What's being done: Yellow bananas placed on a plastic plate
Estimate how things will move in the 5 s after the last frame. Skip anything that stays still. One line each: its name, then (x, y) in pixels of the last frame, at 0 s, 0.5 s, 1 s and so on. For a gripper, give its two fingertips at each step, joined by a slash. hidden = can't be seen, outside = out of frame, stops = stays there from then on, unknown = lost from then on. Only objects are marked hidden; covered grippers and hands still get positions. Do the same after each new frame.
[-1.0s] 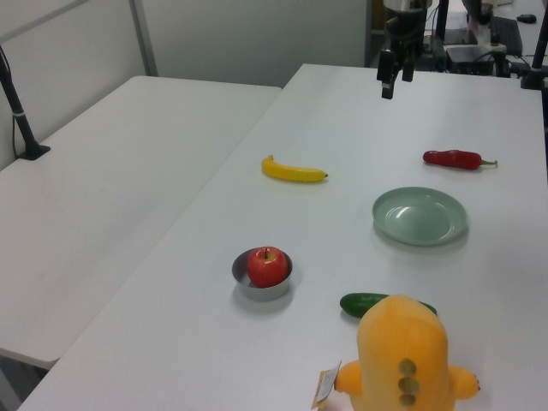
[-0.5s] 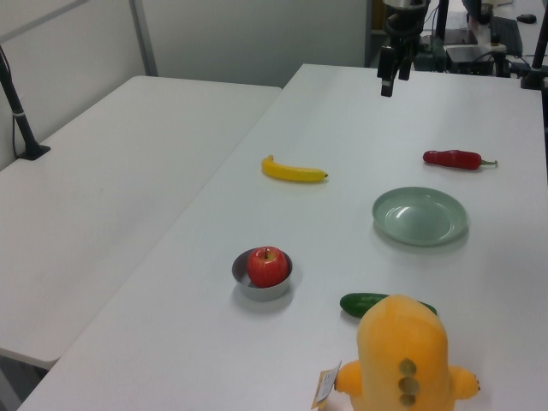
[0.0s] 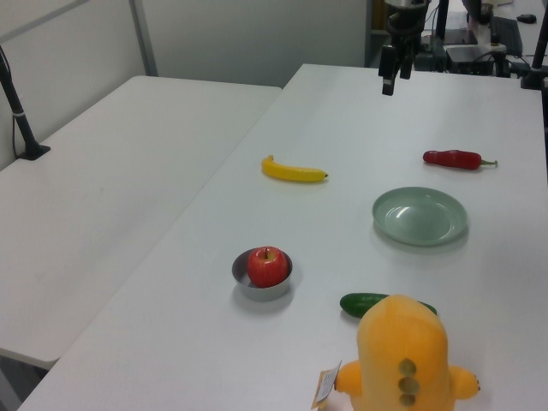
yellow banana: (292, 172) (292, 172) (292, 172) (292, 172) (292, 172) (292, 172) (293, 171) (294, 154) (315, 132) (362, 145) (403, 168)
gripper: (404, 80)/(388, 95) (404, 79)/(388, 94) (383, 85)/(366, 99) (343, 112)/(324, 126) (319, 135)/(301, 151) (312, 150)/(295, 168) (306, 164)/(292, 180) (299, 166)/(293, 173) (310, 126)/(304, 131) (379, 150)/(374, 157) (423, 171)/(422, 180)

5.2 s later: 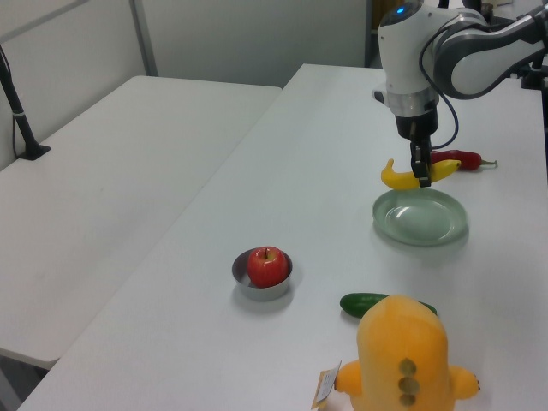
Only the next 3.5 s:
yellow banana: (419, 177) (418, 201) (416, 218) stops
gripper: (426, 177)/(425, 186) (426, 172)/(424, 196) (420, 163)/(418, 189) (402, 127)/(395, 150) (404, 86)/(389, 104) (408, 77)/(390, 93) stops

